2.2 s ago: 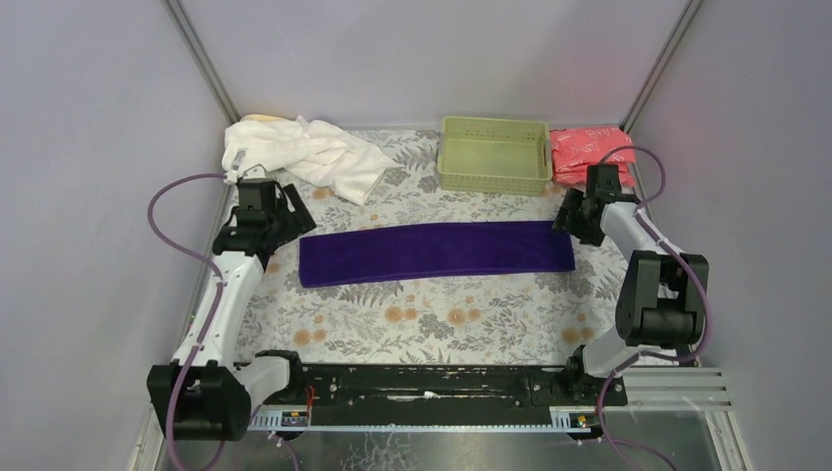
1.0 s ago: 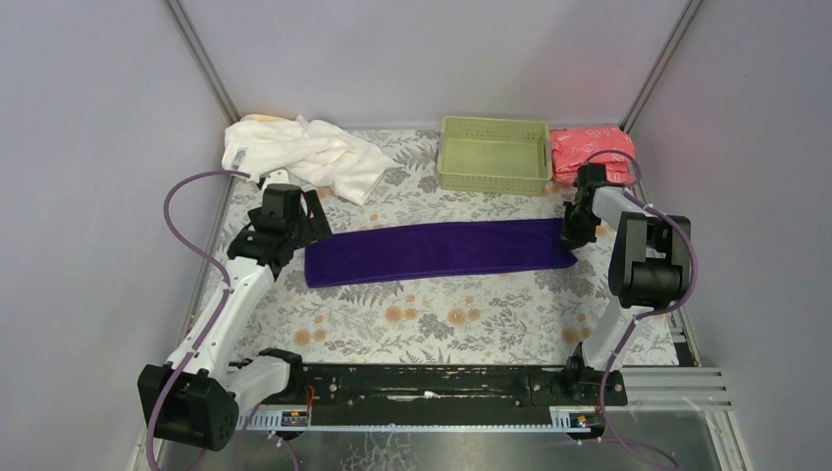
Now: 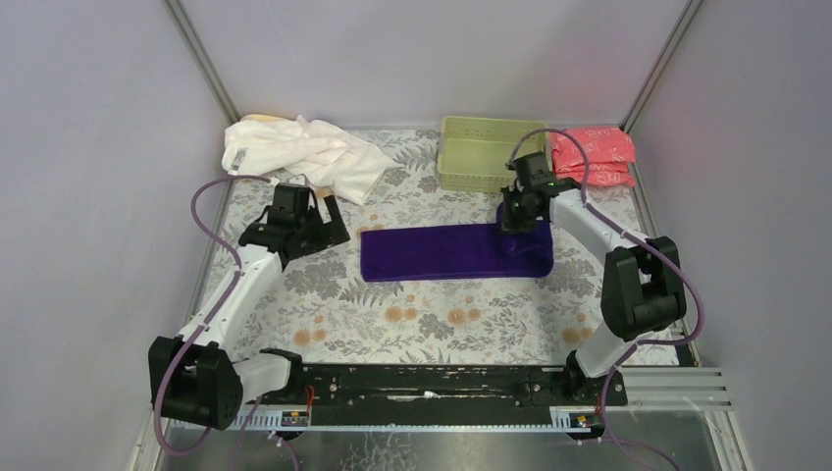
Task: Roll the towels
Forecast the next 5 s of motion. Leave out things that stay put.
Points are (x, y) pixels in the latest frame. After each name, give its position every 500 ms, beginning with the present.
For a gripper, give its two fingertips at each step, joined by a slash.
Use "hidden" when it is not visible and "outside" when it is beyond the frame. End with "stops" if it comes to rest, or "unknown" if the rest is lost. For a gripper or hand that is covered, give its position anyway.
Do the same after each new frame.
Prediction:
purple towel: (459, 251) (443, 251) (435, 250) (429, 251) stops
robot's left gripper: (311, 247)/(347, 235) (333, 268)/(364, 252) (349, 272)/(367, 259) (362, 273)/(369, 269) (363, 273)/(369, 269) (348, 276)/(362, 266) (370, 245)/(388, 237) (363, 276)/(373, 270) (360, 239)/(375, 229) (366, 241)/(377, 231) (366, 244)/(383, 230)
robot's right gripper: (501, 232)/(501, 232) (438, 237)/(438, 237) (405, 233)/(405, 233) (383, 240)/(383, 240) (372, 251)/(372, 251) (364, 252)/(375, 252) (439, 239)/(452, 241) (469, 261)/(481, 265) (468, 225)/(479, 230) (471, 223)/(479, 229) (478, 222)/(486, 229)

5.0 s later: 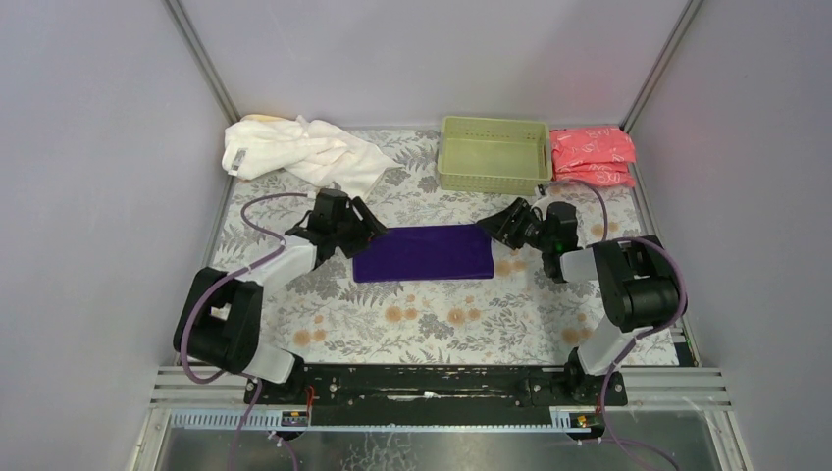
purple towel: (422, 252) (422, 254) (422, 256) (421, 256) (419, 256) (418, 262) (415, 269) (414, 270) (412, 263) stops
robot's left gripper: (368, 243)/(385, 229) (364, 264)/(382, 251) (361, 253)/(380, 239) (360, 254)/(378, 239) (359, 250)/(381, 237) (363, 235)/(388, 227) (370, 217)/(400, 213) (371, 239)/(395, 236) (380, 226)/(405, 224) (397, 210)/(426, 213) (379, 249)/(407, 246)
robot's right gripper: (477, 222)/(485, 229) (477, 263)/(485, 270) (476, 221)/(485, 226) (474, 227)/(484, 234) (472, 241)/(484, 243) (452, 294)/(463, 291) (450, 289)/(468, 281) (467, 279)/(478, 275) (464, 301)/(471, 298) (446, 309)/(459, 302) (441, 298)/(453, 290)

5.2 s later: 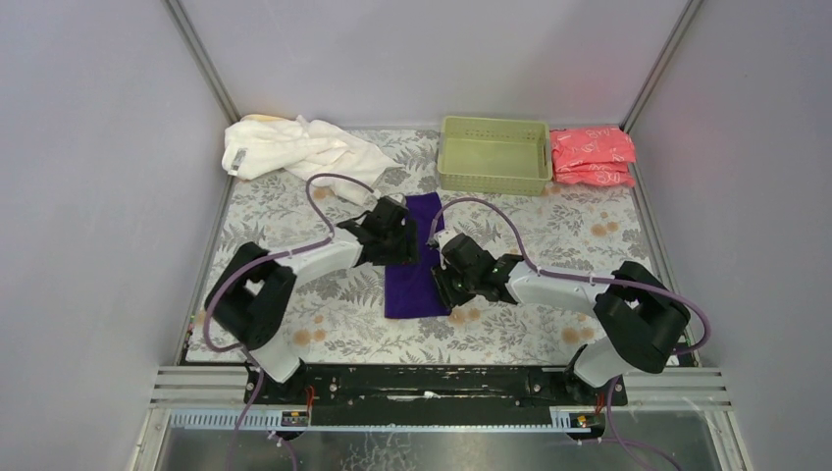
robot's left gripper: (394, 259)/(416, 258) (373, 249)/(400, 245) (347, 282)/(374, 269) (360, 307)/(378, 297) (361, 303)/(371, 298) (358, 300)/(366, 296) (359, 300)/(366, 296) (358, 301)/(367, 295) (354, 298)/(372, 284) (349, 301)/(368, 284) (357, 300)/(368, 291)
robot's right gripper: (438, 301)/(449, 295) (407, 309)/(418, 302) (415, 310)/(426, 295) (409, 304)/(418, 291) (419, 313)/(426, 303) (408, 309)/(415, 293) (410, 322)/(415, 306) (413, 309)/(413, 309) (406, 310)/(406, 310) stops

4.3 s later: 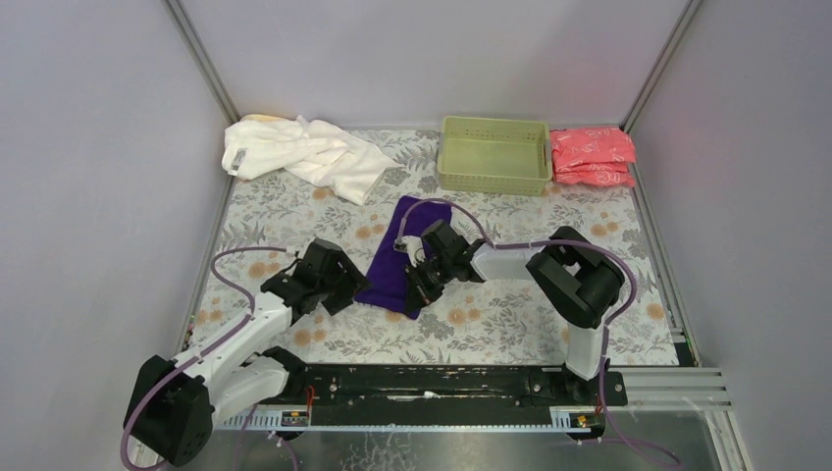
robot's right gripper: (406, 310)/(406, 310) (406, 311)/(406, 311) (406, 312)/(410, 308) (397, 321)/(403, 307) (402, 317)/(402, 316) (400, 312)/(400, 312) (404, 312)/(404, 312) (403, 312)/(403, 312) (404, 311)/(404, 311) (407, 302)/(414, 295) (399, 315)/(406, 301)

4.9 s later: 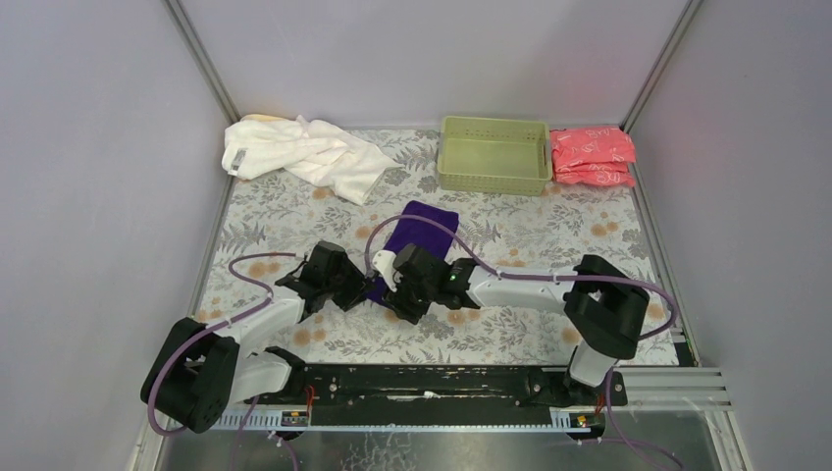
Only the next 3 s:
robot's right gripper: (399, 315)/(405, 300) (403, 315)/(406, 305) (398, 315)/(398, 315) (400, 309)/(400, 309) (402, 308)/(402, 308) (407, 298)/(414, 292) (396, 313)/(406, 295)

